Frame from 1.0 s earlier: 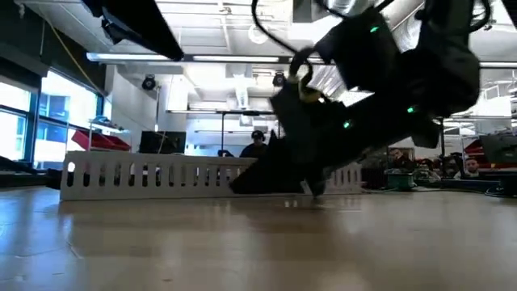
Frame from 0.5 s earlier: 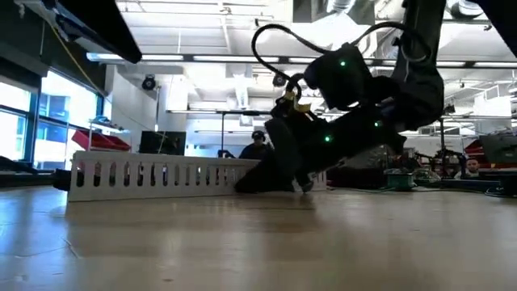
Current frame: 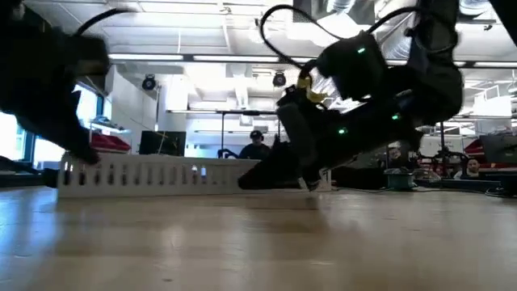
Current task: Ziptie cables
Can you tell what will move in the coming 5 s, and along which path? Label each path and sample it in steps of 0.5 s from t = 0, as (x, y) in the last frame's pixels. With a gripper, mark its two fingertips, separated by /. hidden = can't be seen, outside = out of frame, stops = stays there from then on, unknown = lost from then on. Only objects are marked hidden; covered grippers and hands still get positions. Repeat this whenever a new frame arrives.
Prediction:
left gripper: (99, 160)/(92, 163) (106, 127)/(101, 131) (114, 95)/(110, 98) (123, 61)/(121, 66) (132, 71)/(131, 75) (133, 78)/(132, 82) stops
right gripper: (241, 187)/(238, 181) (296, 150)/(294, 145) (351, 114)/(350, 109) (395, 80)/(395, 76) (397, 91)/(397, 86) (391, 116)/(391, 113) (393, 120)/(393, 116) (407, 88)/(408, 88) (421, 57)/(422, 61) (423, 52)/(424, 57) (423, 53)/(424, 58)

